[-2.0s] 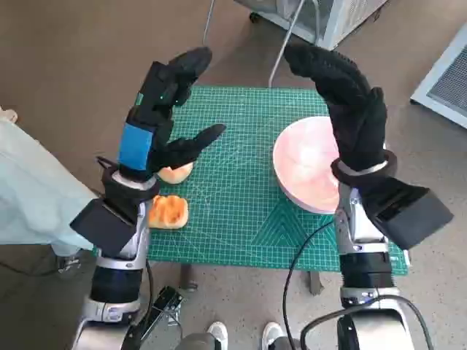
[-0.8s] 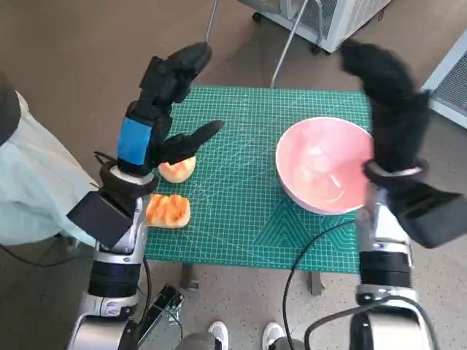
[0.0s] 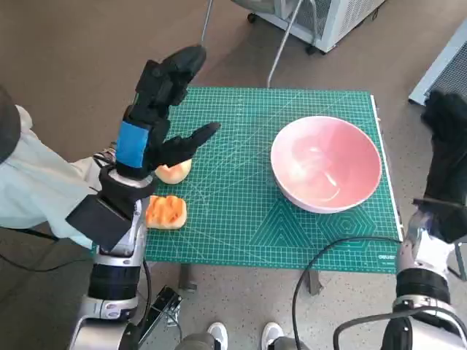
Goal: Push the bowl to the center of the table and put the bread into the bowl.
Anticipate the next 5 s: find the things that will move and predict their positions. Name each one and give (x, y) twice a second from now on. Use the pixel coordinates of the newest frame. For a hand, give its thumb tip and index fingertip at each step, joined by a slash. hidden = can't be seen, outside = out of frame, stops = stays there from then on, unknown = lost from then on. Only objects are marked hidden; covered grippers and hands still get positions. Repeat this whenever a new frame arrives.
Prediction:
pink bowl: (328, 165) (328, 165) (305, 166) (284, 166) (267, 166) (260, 166) stops
hand on the left: (218, 125)/(204, 50) (217, 125)/(204, 50) (211, 128)/(194, 54) (204, 131)/(187, 59) (199, 135)/(182, 65) (184, 143)/(167, 73) (153, 158)/(144, 85) (135, 181)/(144, 109) (137, 204)/(158, 142) (140, 228)/(172, 175) (144, 239)/(182, 196)
hand on the right: (466, 117)/(449, 95) (463, 147)/(424, 129) (418, 140)/(385, 128) (398, 128)/(363, 115) (383, 118)/(346, 104) (379, 94)/(341, 82) (386, 61)/(332, 40) (389, 52)/(306, 17) (382, 58)/(297, 21) (376, 64)/(288, 26) (374, 67)/(284, 28)

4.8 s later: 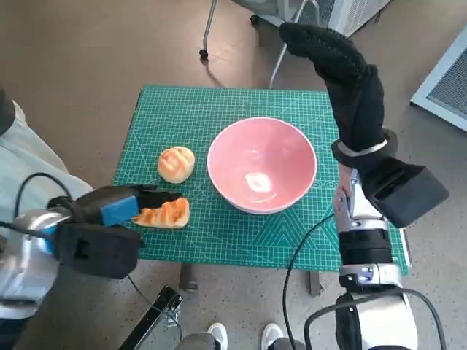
long ridged bread: (158, 211) (158, 211) (157, 211) (157, 208) (163, 190) (169, 173) (228, 134) (253, 138) (263, 153) (257, 172) (257, 171)
hand on the left: (141, 241)/(180, 195) (148, 236)/(185, 196) (151, 231)/(183, 198) (155, 224)/(181, 196) (162, 209)/(186, 178) (169, 195)/(192, 160) (224, 157)/(252, 117) (250, 158)/(279, 125) (260, 167)/(292, 133) (246, 173)/(284, 126) (225, 160)/(259, 105)
hand on the right: (372, 67)/(282, 29) (378, 66)/(285, 27) (377, 71)/(285, 32) (376, 77)/(283, 37) (378, 80)/(285, 41) (381, 83)/(287, 44) (385, 84)/(290, 44) (395, 84)/(300, 43) (403, 85)/(307, 43) stops

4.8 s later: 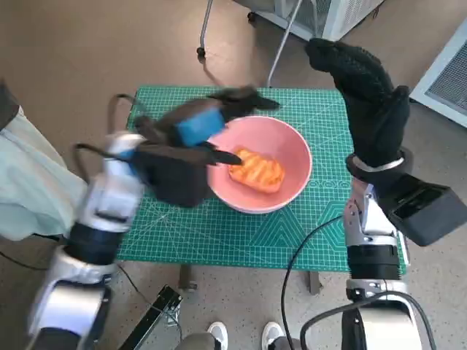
round bread bun: hidden hidden (175, 165) (175, 165) hidden hidden (163, 173) (151, 166) (163, 117) (195, 130) (226, 144)
hand on the left: (240, 161)/(277, 106) (203, 159)/(232, 104) (166, 157)/(187, 102) (165, 164)/(185, 114) (170, 174)/(199, 130) (170, 179)/(195, 144) (168, 184)/(186, 157) (157, 176)/(174, 148) (159, 140)/(185, 109) (192, 152)/(218, 123) (226, 164)/(251, 138)
hand on the right: (403, 87)/(308, 44) (403, 87)/(309, 45) (403, 87)/(309, 46) (406, 86)/(312, 44) (412, 87)/(315, 43) (415, 86)/(317, 42) (418, 86)/(318, 42) (415, 86)/(316, 42) (414, 87)/(314, 44) stops

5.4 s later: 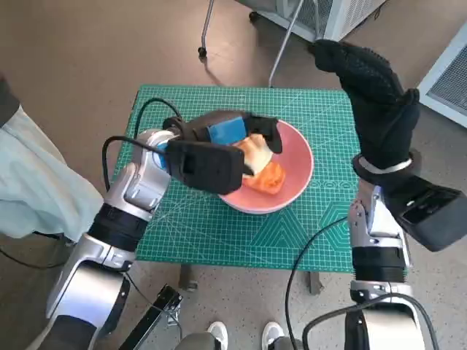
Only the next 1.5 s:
round bread bun: (251, 155) (253, 168) (254, 181) (255, 189)
hand on the left: (252, 174)/(278, 150) (249, 150)/(262, 106) (246, 126)/(246, 63) (244, 112)/(236, 36)
hand on the right: (414, 91)/(315, 46) (417, 87)/(317, 41) (420, 83)/(319, 35) (422, 81)/(320, 32)

